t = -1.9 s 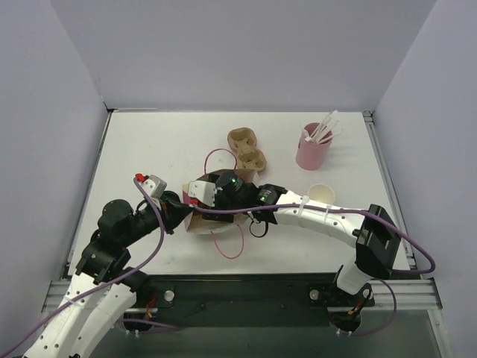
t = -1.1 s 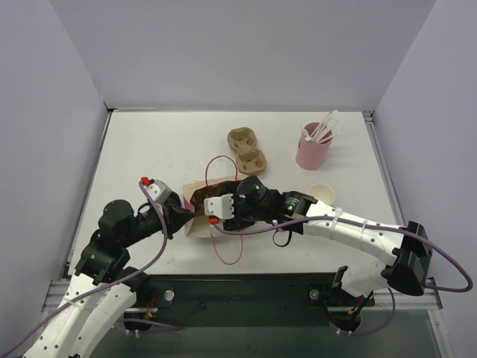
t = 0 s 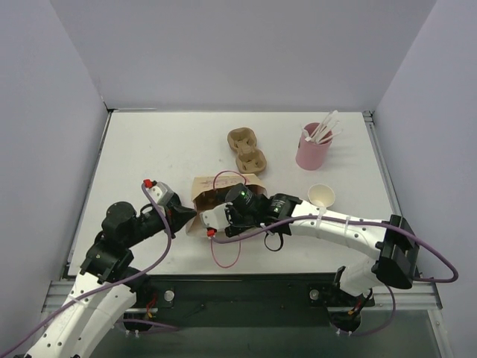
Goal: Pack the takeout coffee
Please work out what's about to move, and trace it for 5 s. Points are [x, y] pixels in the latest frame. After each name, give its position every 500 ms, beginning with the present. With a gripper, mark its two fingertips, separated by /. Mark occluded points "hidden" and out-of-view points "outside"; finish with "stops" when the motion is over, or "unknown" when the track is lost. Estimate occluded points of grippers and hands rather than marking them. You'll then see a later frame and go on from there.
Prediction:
robot's left gripper: [196, 211]/[196, 211] [196, 211]/[196, 211] [191, 204]/[191, 204] [194, 204]/[194, 204] [197, 207]/[197, 207] [182, 200]/[192, 205] [174, 205]/[184, 206] [180, 207]/[190, 208] [187, 209]/[196, 210] [187, 211]/[197, 212] [191, 216]/[191, 216]
robot's right gripper: [239, 211]/[235, 193] [238, 206]/[232, 188] [232, 219]/[225, 200] [233, 220]/[228, 201] [242, 205]/[238, 187] [243, 203]/[238, 184] [240, 206]/[236, 187] [239, 207]/[235, 188] [239, 207]/[236, 188] [238, 208]/[236, 188] [231, 209]/[229, 189]

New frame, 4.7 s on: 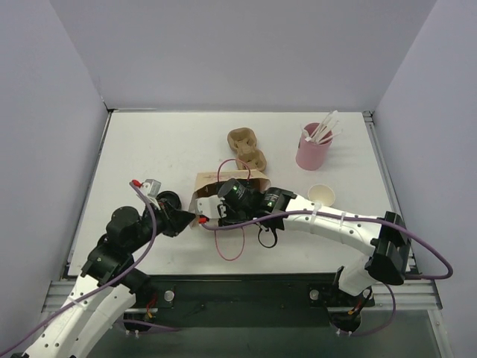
robot's right gripper: [237, 208]/[236, 188] [231, 208]/[227, 188] [242, 207]/[236, 189] [242, 200]/[237, 182] [241, 200]/[237, 182] [242, 198]/[240, 180] [239, 193]/[238, 174] [234, 201]/[232, 182] [235, 210]/[233, 191] [233, 203]/[231, 185] [242, 201]/[242, 182]

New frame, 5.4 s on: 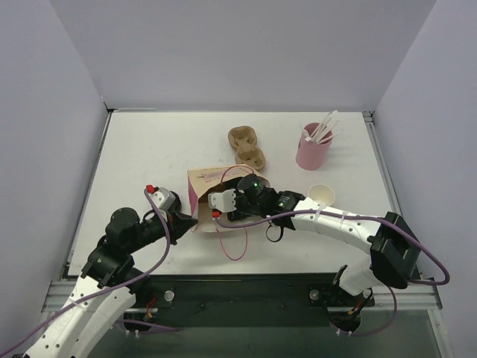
paper bag with pink handles: [228, 198] [227, 198] [227, 198] [227, 198] [226, 197] [228, 197] [230, 198] [230, 197] [228, 193] [227, 183] [228, 174]
robot's left gripper: [197, 220]/[197, 220] [198, 219]/[198, 219] [198, 219]/[198, 219] [198, 220]/[198, 220] [197, 219]/[197, 219] [198, 219]/[198, 219] [198, 216]/[198, 216] [198, 211]/[198, 211] [198, 206]/[198, 206] [192, 190]/[199, 192] [181, 177]/[196, 180]
robot's right gripper: [242, 198]/[241, 180] [240, 199]/[240, 181] [238, 201]/[238, 183] [236, 199]/[237, 181] [235, 197]/[236, 179] [234, 199]/[236, 177] [239, 203]/[241, 177] [242, 205]/[243, 177] [236, 206]/[238, 183] [227, 181]/[236, 157] [244, 141]/[262, 128]

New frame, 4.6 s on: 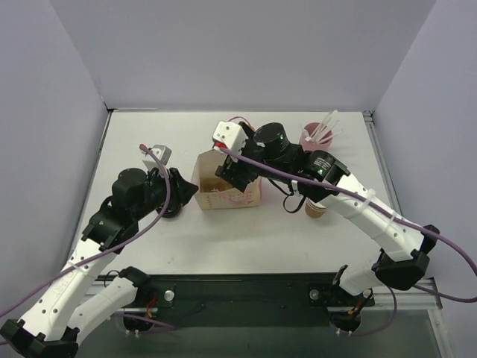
white wrapped straw: [322, 131] hidden [322, 131] [322, 131] [322, 131] [319, 130] [268, 125] [240, 144] hidden hidden hidden
robot's left gripper: [189, 185]/[198, 187] [175, 172]/[197, 178] [158, 180]/[183, 189] [156, 184]/[181, 192] [155, 184]/[181, 192] [153, 183]/[179, 191] [153, 179]/[179, 187] [154, 178]/[180, 187] [154, 178]/[180, 186] [155, 169]/[182, 180] [162, 170]/[186, 180]
robot's right gripper: [224, 173]/[235, 149] [272, 125]/[291, 117] [312, 125]/[323, 125] [313, 129]/[322, 129] [318, 130]/[318, 130] [325, 119]/[325, 119] [300, 112]/[300, 112] [262, 148]/[262, 148] [237, 156]/[249, 146] [261, 159]/[290, 155] [271, 180]/[299, 179]

